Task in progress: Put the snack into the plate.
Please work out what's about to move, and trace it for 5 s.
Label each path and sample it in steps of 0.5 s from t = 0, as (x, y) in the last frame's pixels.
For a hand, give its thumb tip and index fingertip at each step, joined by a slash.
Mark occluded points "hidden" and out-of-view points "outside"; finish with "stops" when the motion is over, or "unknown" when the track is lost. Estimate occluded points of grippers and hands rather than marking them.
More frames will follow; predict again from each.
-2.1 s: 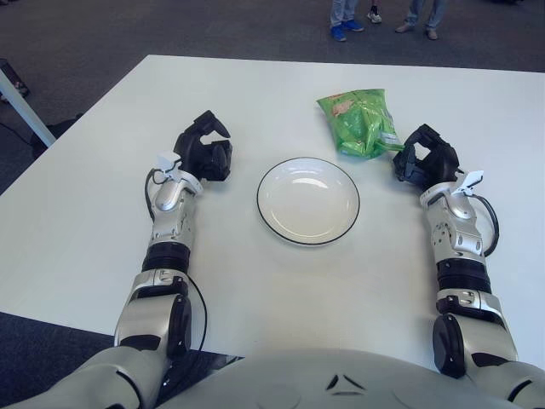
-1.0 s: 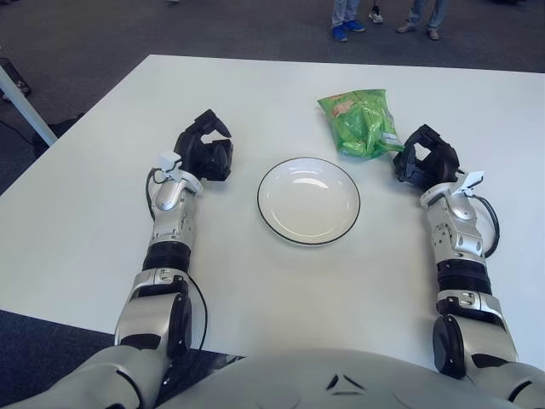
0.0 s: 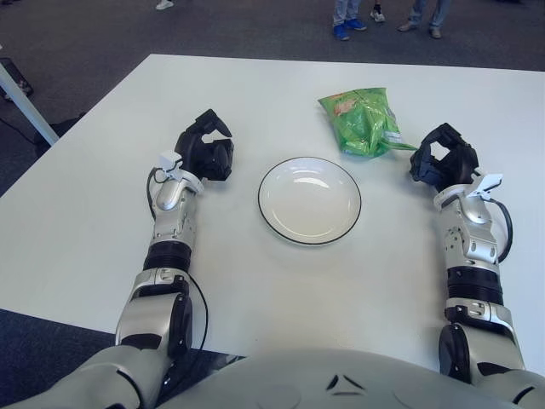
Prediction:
right robot hand: (425, 144)/(422, 142) (438, 129)/(435, 127) (447, 113)/(445, 110) (447, 97)/(447, 95) (433, 85)/(435, 82) (411, 75)/(415, 73) (388, 77)/(394, 73) (365, 81)/(374, 73) (349, 86)/(357, 75) (343, 95)/(341, 82) (345, 104)/(341, 91)

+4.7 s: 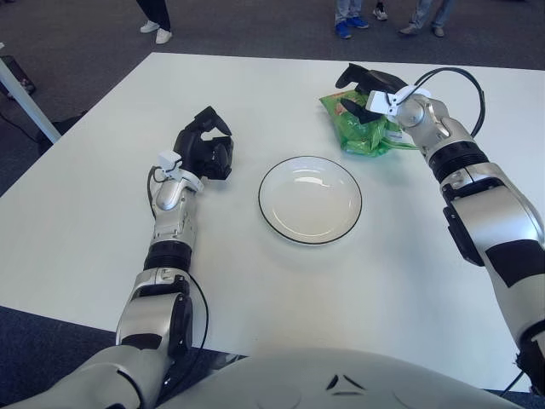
green chip bag: (362, 123) (368, 123) (373, 123) (379, 124) (389, 130) (398, 136) (405, 140) stops
right robot hand: (341, 100)/(337, 87) (347, 106)/(343, 93) (354, 112)/(349, 98) (361, 119)/(355, 104) (372, 128)/(361, 110) (383, 137)/(368, 116) (392, 139)/(375, 114) (397, 128)/(384, 96) (401, 122)/(391, 84) (401, 136)/(390, 100) (396, 142)/(387, 109)

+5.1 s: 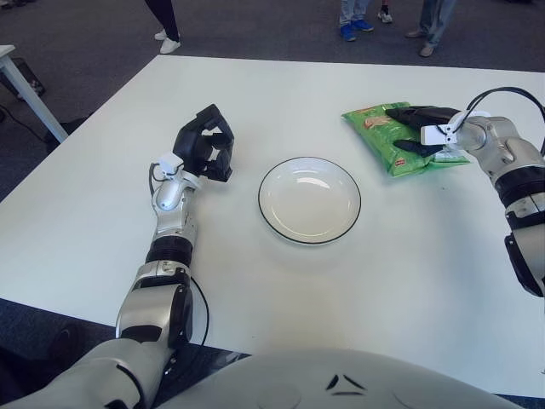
green chip bag: (402, 138) (400, 136) (400, 136) (405, 135) (409, 134) (416, 134) (421, 123) (421, 108) (413, 95) (403, 86) (379, 96)
right robot hand: (393, 142)/(386, 111) (390, 140)/(385, 110) (387, 138)/(386, 110) (393, 135)/(394, 104) (402, 135)/(404, 101) (410, 135)/(411, 101) (418, 123)/(421, 87) (420, 109)/(424, 69) (413, 100)/(414, 54) (404, 95)/(400, 43) (387, 109)/(372, 57)

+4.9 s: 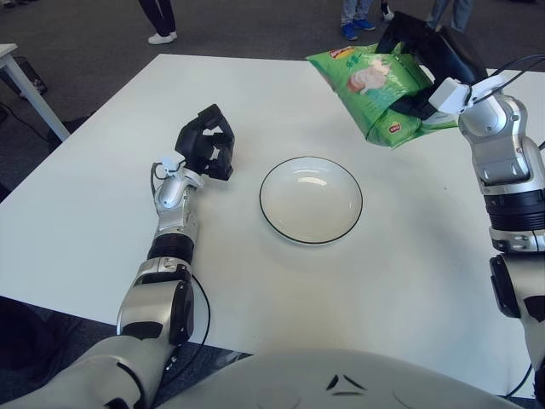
green chip bag: (383, 93) (361, 106) (341, 119) (323, 132) (312, 141) (310, 151) (309, 155) (310, 160) (318, 174) (326, 187) (327, 193)
right robot hand: (390, 106)/(377, 54) (376, 120)/(353, 70) (361, 133)/(330, 86) (347, 145)/(311, 101) (339, 154)/(299, 113) (336, 161)/(296, 123) (336, 165)/(294, 127) (336, 169)/(293, 129) (337, 173)/(295, 129) (337, 176)/(297, 128) (344, 176)/(298, 126)

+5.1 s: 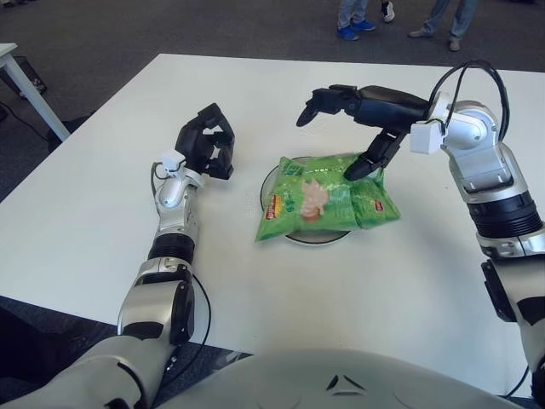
right robot hand: (345, 176)/(298, 125) (347, 174)/(296, 119) (350, 172)/(296, 113) (359, 164)/(306, 100) (376, 147)/(331, 80) (387, 131)/(356, 67) (401, 107)/(390, 50) (415, 87)/(415, 49) (413, 96)/(418, 76) (404, 122)/(417, 100) (401, 144)/(413, 119)

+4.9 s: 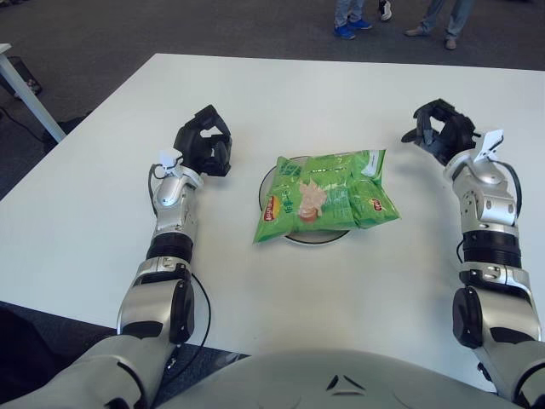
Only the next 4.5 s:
right robot hand: (401, 141)/(414, 116) (400, 158)/(411, 129) (398, 167)/(410, 136) (398, 167)/(412, 135) (392, 161)/(398, 147) (391, 153)/(393, 147) (390, 145)/(392, 142) (393, 140)/(395, 141) stops

